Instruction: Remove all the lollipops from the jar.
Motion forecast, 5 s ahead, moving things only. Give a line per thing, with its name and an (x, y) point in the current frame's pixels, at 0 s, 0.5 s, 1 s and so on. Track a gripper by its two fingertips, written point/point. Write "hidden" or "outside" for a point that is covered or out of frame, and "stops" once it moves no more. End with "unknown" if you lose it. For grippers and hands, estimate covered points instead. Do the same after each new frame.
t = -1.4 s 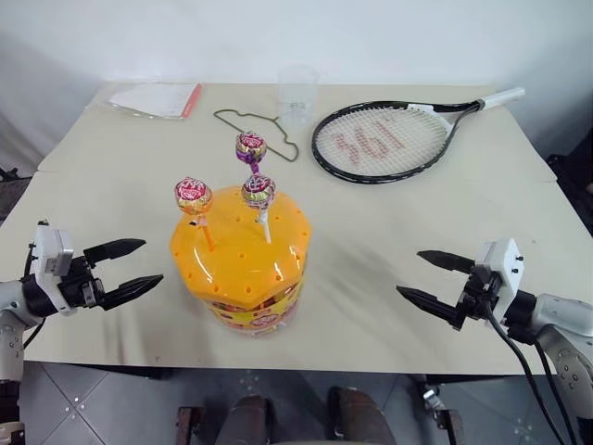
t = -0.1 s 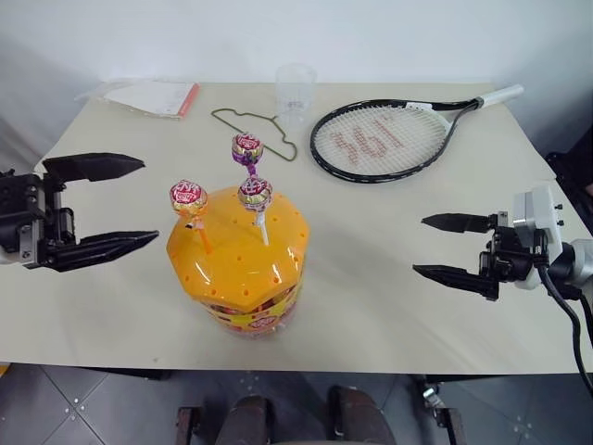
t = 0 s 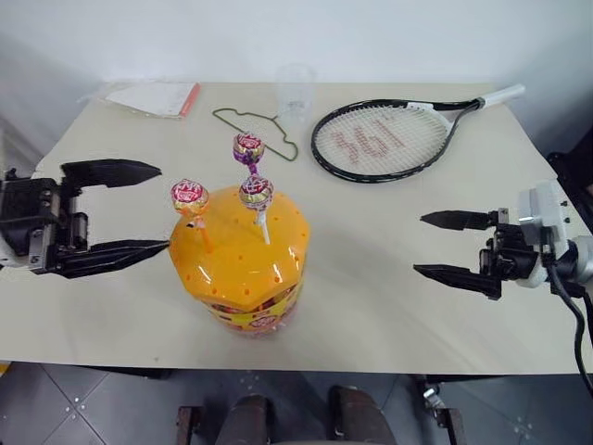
orange lollipop: (192, 207) (193, 202) (194, 197) (175, 172) (114, 103) (121, 208) hidden hidden hidden hidden hidden
purple lollipop with pink stick: (251, 157) (256, 154) (260, 151) (264, 147) (258, 150) (261, 150) (258, 149) stops
clear plastic bag with paper: (149, 98) (151, 97) (153, 96) (156, 88) (154, 53) (155, 42) (158, 63) (156, 93) stops
left gripper: (161, 172)/(170, 243) (186, 188)/(192, 235) (210, 205)/(213, 227) (208, 194)/(208, 201) (142, 126)/(144, 132) (133, 221)/(136, 225) (129, 243)/(148, 251) (114, 222)/(149, 238) (127, 182)/(151, 215) (140, 143)/(153, 192) (153, 148)/(153, 205)
right gripper: (420, 219)/(413, 267) (414, 217)/(413, 277) (408, 215)/(413, 287) (407, 211)/(416, 292) (413, 205)/(425, 285) (416, 201)/(424, 271) (417, 195)/(422, 263) (418, 189)/(420, 258) (396, 184)/(401, 256) (375, 179)/(382, 254) (308, 185)/(325, 263)

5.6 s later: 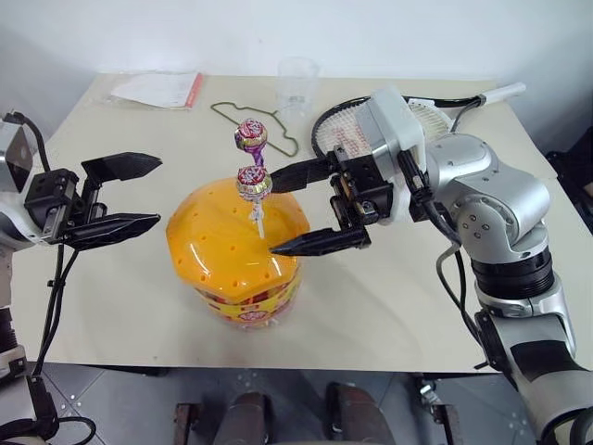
lollipop with white stick: (256, 193) (246, 199) (252, 192) (271, 142) (402, 159) (438, 223) (443, 238) (442, 237) (441, 236) (441, 236) hidden
purple lollipop with pink stick: (254, 146) (248, 144) (247, 140) (245, 146) (245, 146) (245, 146) (242, 145) (239, 145) (238, 145) (238, 145) (240, 129)
clear plastic bag with paper: (154, 90) (145, 92) stops
left gripper: (162, 162)/(160, 217) (157, 159)/(158, 214) (158, 159)/(160, 214) (161, 158)/(163, 213) (139, 162)/(139, 218) (104, 180)/(91, 240) (93, 176)/(75, 239) (89, 168)/(70, 231) (77, 174)/(64, 230) (68, 190)/(63, 241) (71, 195)/(65, 246)
right gripper: (258, 185)/(269, 250) (246, 219)/(246, 226) (248, 212)/(247, 220) (262, 168)/(261, 176) (392, 180)/(390, 187) (435, 234)/(434, 236) (434, 213)/(427, 227) (426, 167)/(411, 196) (355, 135)/(349, 180) (268, 129)/(272, 184) (225, 117)/(228, 170)

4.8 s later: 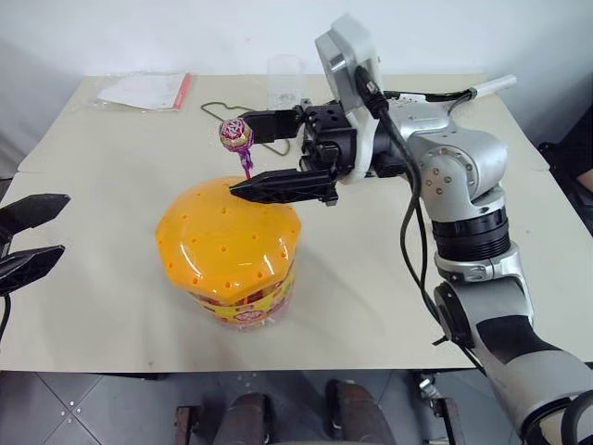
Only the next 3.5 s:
purple lollipop with pink stick: (238, 145) (242, 104) (246, 64) (316, 46) (467, 182) (493, 224) (489, 242) (491, 253)
left gripper: (70, 197)/(65, 248) (73, 191)/(66, 244) (75, 185)/(68, 241) (82, 178)/(75, 235) (93, 185)/(87, 239) (94, 189)/(97, 237) (93, 193)/(107, 233) (87, 197)/(108, 231)
right gripper: (227, 128)/(230, 190) (222, 99)/(224, 140) (218, 71)/(218, 91) (284, 57)/(284, 64) (446, 186)/(445, 190) (488, 204)/(478, 216) (500, 193)/(479, 216) (467, 193)/(447, 231)

